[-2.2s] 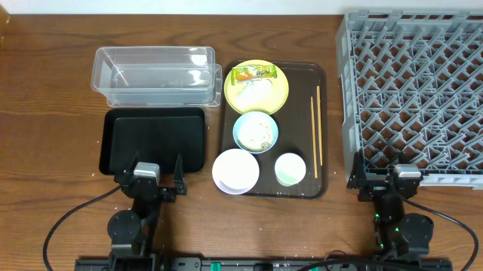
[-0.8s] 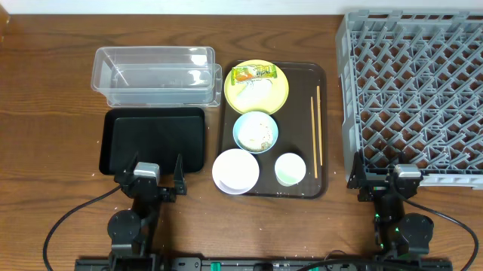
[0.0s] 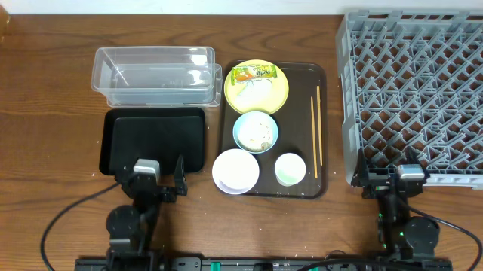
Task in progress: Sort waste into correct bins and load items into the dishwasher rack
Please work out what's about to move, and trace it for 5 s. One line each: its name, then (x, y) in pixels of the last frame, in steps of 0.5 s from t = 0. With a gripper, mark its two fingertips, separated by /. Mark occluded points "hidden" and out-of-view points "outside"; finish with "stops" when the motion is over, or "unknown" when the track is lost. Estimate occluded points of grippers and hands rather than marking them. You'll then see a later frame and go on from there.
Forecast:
crumpled white tissue: (254, 91) (254, 91) (254, 91) (254, 91) (252, 92) (239, 66) (218, 24) (198, 33) (188, 61) (178, 89) (178, 89)
robot's left gripper: (141, 153)/(180, 156) (139, 97)/(182, 104) (206, 52)/(242, 65) (249, 75)/(278, 90) (244, 84)/(264, 95) (253, 92)/(254, 92) (219, 40)/(220, 40) (171, 67)/(175, 69) (196, 43)/(220, 55) (248, 72)/(266, 87) (250, 70)/(264, 82)
robot's right gripper: (362, 150)/(406, 148) (371, 113)/(421, 107) (362, 91)/(407, 84) (358, 106)/(401, 99) (359, 108)/(398, 102) (360, 109)/(397, 103) (360, 109)/(397, 103) (360, 108)/(397, 103) (360, 109)/(397, 103) (359, 112)/(396, 107) (360, 112)/(396, 107)

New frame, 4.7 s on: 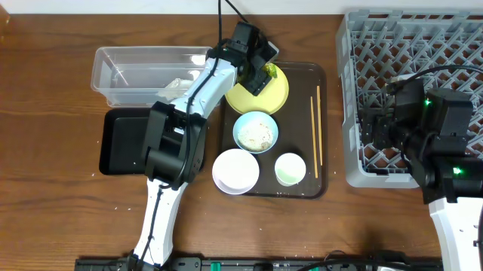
yellow-green snack wrapper: (254, 73) (254, 73) (255, 74) (248, 84) (215, 64) (193, 65) (175, 72) (162, 78) stops
robot's left gripper: (248, 70)/(265, 84) (251, 72)/(263, 82) (254, 78)/(262, 84) (255, 87)/(255, 88) (222, 52)/(223, 52) (161, 64)/(178, 78) (174, 69)/(202, 80) (252, 110)/(273, 114) (269, 129)/(280, 130) (276, 135)/(278, 135) (272, 138)/(273, 139)

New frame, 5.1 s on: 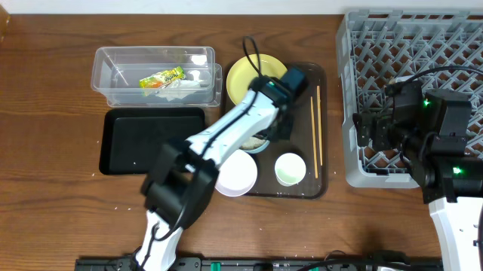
light blue bowl: (251, 132) (200, 119) (180, 130) (152, 129) (151, 129) (152, 129) (187, 120) (222, 110) (252, 125) (272, 138) (270, 134)
leftover rice: (251, 135) (200, 123) (174, 133) (145, 152) (142, 154) (142, 154) (141, 153) stops
robot's left gripper: (270, 135)/(270, 135) (220, 117)/(221, 117) (185, 121)/(186, 121) (145, 119)/(145, 118) (141, 118)/(140, 118) (140, 118)/(140, 117) (142, 114)/(142, 114) (235, 102)/(236, 102) (282, 147)/(283, 147) (270, 143)/(286, 150) (202, 98)/(224, 97)
robot's right gripper: (355, 116)/(396, 110) (355, 116)/(396, 110) (355, 116)/(396, 109) (355, 116)/(396, 109) (355, 115)/(396, 109) (355, 115)/(396, 109) (355, 115)/(396, 109) (355, 115)/(396, 108) (355, 117)/(395, 111) (348, 111)/(387, 105) (291, 108)/(312, 107)

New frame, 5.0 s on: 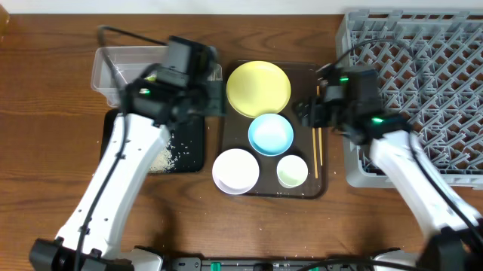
light blue bowl: (270, 134) (270, 134) (300, 101) (362, 44) (396, 16) (382, 30) (380, 28) (379, 27) (376, 37) (368, 48) (365, 50)
robot's left gripper: (202, 98)/(224, 97) (183, 98)/(206, 94) (180, 99)/(208, 94) stops
robot's right gripper: (291, 108)/(312, 107) (287, 136)/(293, 136) (312, 107)/(312, 107) (434, 33)/(434, 33) (410, 29)/(410, 29) (405, 34)/(405, 34) (410, 26)/(410, 26) (400, 25)/(400, 25) (373, 27)/(386, 27) (350, 28)/(379, 27) (295, 58)/(331, 48)

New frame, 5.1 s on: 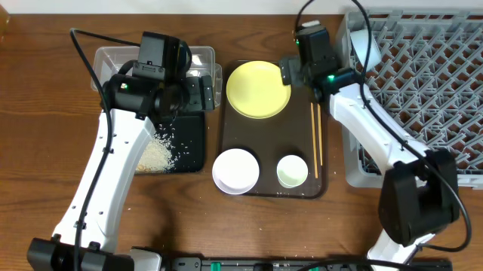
yellow plate: (258, 90) (258, 90) (263, 95) (357, 37) (428, 33) (412, 41) (406, 44) stops
robot's right gripper: (288, 66)/(322, 61) (286, 100)/(303, 104) (294, 104)/(294, 104) (440, 32)/(440, 32) (474, 28)/(474, 28) (448, 36)/(448, 36) (411, 40)/(452, 39) (371, 35)/(408, 35) (267, 95)/(291, 90) (245, 150)/(260, 145) (249, 159)/(256, 156)

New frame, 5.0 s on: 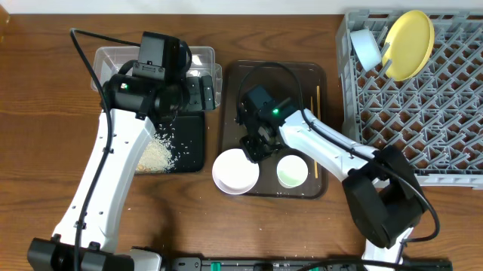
pale pink bowl: (236, 171) (237, 165) (332, 79) (412, 72) (410, 73) (398, 78) hidden hidden hidden (377, 93) (377, 93)
robot's left gripper: (177, 100)/(212, 93) (177, 100)/(212, 93) (177, 100)/(212, 93) (177, 100)/(212, 93) (177, 100)/(212, 93) (177, 100)/(212, 93) (177, 100)/(212, 93) (177, 100)/(212, 93) (178, 98)/(213, 91) (204, 104)/(235, 100) (255, 161)/(281, 168)
robot's right gripper: (249, 159)/(256, 156) (255, 159)/(255, 159) (375, 82)/(375, 82) (444, 81)/(444, 81) (422, 74)/(422, 74) (406, 80)/(406, 80) (371, 89)/(389, 85) (352, 83)/(392, 78) (305, 99)/(342, 94) (393, 100)/(435, 111) (391, 103)/(433, 114)

